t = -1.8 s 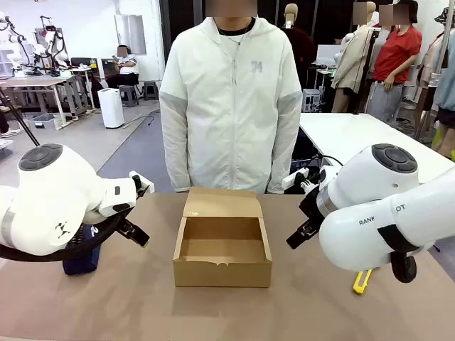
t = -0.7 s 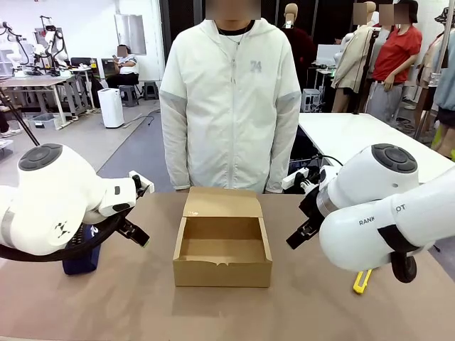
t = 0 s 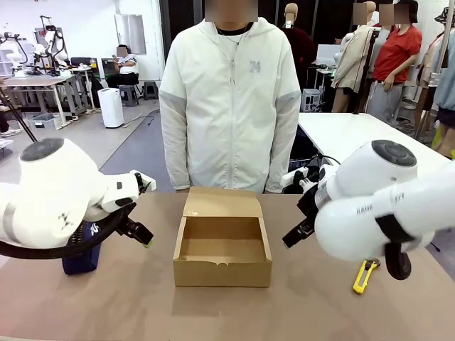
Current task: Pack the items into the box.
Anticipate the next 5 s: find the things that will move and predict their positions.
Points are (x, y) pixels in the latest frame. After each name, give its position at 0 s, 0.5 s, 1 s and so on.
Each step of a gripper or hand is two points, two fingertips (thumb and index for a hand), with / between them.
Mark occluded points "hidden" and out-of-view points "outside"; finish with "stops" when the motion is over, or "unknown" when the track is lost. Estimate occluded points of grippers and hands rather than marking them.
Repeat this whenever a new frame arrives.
hand on the left: (190, 205)/(186, 214) (190, 205)/(186, 214) (189, 205)/(186, 214) (188, 205)/(184, 214) (181, 205)/(177, 214) (174, 205)/(170, 213) (169, 205)/(166, 213) (178, 205)/(174, 213) (187, 205)/(183, 214) outside outside
hand on the right: outside outside outside (268, 178)/(267, 185) (287, 196)/(296, 205) (306, 213)/(325, 225) (320, 226)/(348, 241) (310, 215)/(332, 229) (286, 201)/(294, 211) (269, 196)/(272, 205) outside
robot's left gripper: (148, 244)/(125, 231) (137, 175)/(116, 187) outside outside stops
robot's right gripper: (310, 230)/(286, 244) (334, 167)/(313, 153) outside/(453, 133) outside outside outside outside/(442, 174) (400, 234)/(362, 231) (396, 237)/(359, 239) (398, 262)/(357, 260) (394, 278)/(355, 270)

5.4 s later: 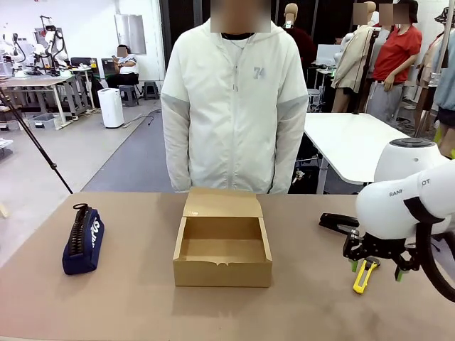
yellow utility knife: (366, 275) (366, 275) (366, 275) (366, 275) (364, 274) (362, 272) (374, 258) (376, 232) (339, 219) (303, 207) (255, 209)
robot's right gripper: (394, 279)/(355, 269) (378, 275)/(348, 252) (379, 280)/(347, 258) (379, 284)/(348, 265) (371, 280)/(353, 270) (365, 277)/(356, 272) (375, 272)/(365, 268) (401, 231)/(388, 227) (398, 237)/(386, 233) (335, 207)/(325, 206) (242, 201)/(236, 205)

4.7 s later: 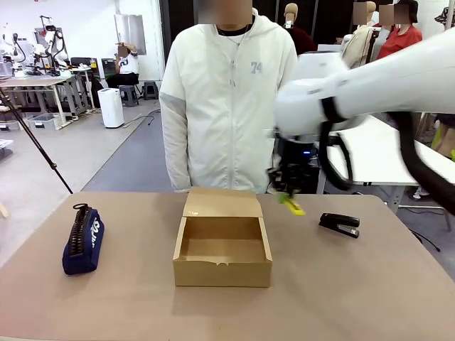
yellow utility knife: (288, 202) (233, 213) (216, 221) (222, 238) hidden hidden hidden hidden hidden hidden hidden
hand on the left: outside outside outside outside outside outside outside (192, 205)/(189, 214) (193, 203)/(189, 212) (193, 199)/(189, 207) (194, 188)/(189, 192)
robot's right gripper: (291, 200)/(282, 201) (221, 208)/(217, 213) (217, 217)/(216, 223) (225, 243)/(224, 249) (227, 244)/(224, 253) (229, 236)/(222, 254) (238, 220)/(227, 238) (311, 187)/(289, 183) (399, 202)/(388, 166) (431, 204)/(439, 160) (421, 205)/(425, 162)

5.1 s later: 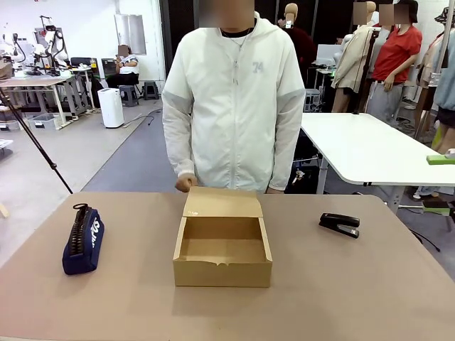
hand on the left: (194, 185)/(188, 189) (149, 182)/(132, 193) (122, 181)/(98, 197) (121, 182)/(98, 199) (123, 180)/(102, 196) (155, 178)/(143, 188) (185, 183)/(180, 186) (184, 191)/(180, 196) (184, 199)/(180, 206) (183, 203)/(179, 211) (182, 202)/(178, 210)
hand on the right: (266, 203)/(269, 212) (261, 202)/(263, 211) (257, 202)/(260, 211) (256, 204)/(259, 213) (257, 206)/(260, 214) outside outside outside outside outside (274, 203)/(277, 212)
robot's left gripper: outside outside outside outside (51, 186)/(13, 199) (86, 190)/(47, 193) (85, 203)/(48, 205) (82, 213)/(48, 217) (95, 226)/(62, 232) (97, 238)/(64, 243) (92, 241)/(71, 245)

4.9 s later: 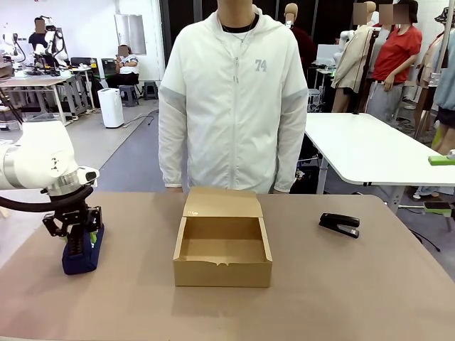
navy pencil case: (83, 241) (82, 242) (82, 242) (46, 221) (27, 210) (79, 211) (183, 220) (204, 225) (219, 224) (223, 234) (223, 246)
hand on the right: (272, 205)/(275, 213) (279, 199)/(282, 207) (274, 200)/(277, 208) stops
robot's left gripper: (94, 241)/(69, 244) (86, 243)/(79, 244) (82, 242)/(80, 243) (50, 219)/(48, 219) (30, 212)/(27, 212) (63, 207)/(60, 207) (174, 221)/(174, 220) (201, 227)/(200, 225) (211, 226)/(211, 224) (213, 227)/(213, 226) (213, 251)/(213, 250)

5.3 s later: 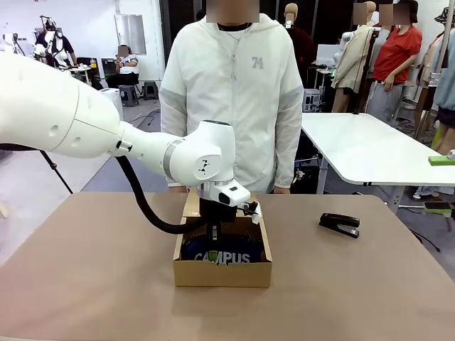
hand on the left: (187, 202)/(183, 210) (187, 202)/(183, 210) (186, 202)/(182, 211) (187, 203)/(182, 211) (187, 203)/(182, 212) (185, 203)/(181, 212) (183, 202)/(179, 211) (177, 204)/(174, 212) (176, 205)/(172, 214) (179, 206)/(176, 214) (184, 206)/(181, 214)
hand on the right: (273, 202)/(277, 211) (273, 203)/(277, 211) (274, 203)/(278, 212) (274, 203)/(277, 211) (273, 202)/(276, 211) (271, 200)/(275, 208) (269, 186)/(271, 192) (293, 184)/(312, 194) (298, 189)/(322, 201) (299, 189)/(322, 201) (301, 188)/(324, 201)
robot's left gripper: (214, 257)/(214, 254) (217, 260)/(216, 248) (219, 236)/(218, 216) (180, 198)/(171, 186) (50, 169)/(55, 184) (45, 165)/(52, 186) stops
robot's right gripper: (424, 206)/(428, 163) (424, 206)/(428, 163) (424, 206)/(428, 163) (424, 206)/(428, 163) (424, 206)/(428, 163) (424, 206)/(428, 163) (424, 206)/(428, 163) (424, 206)/(428, 163) (424, 206)/(428, 163) (408, 209)/(399, 170) (371, 207)/(340, 191)

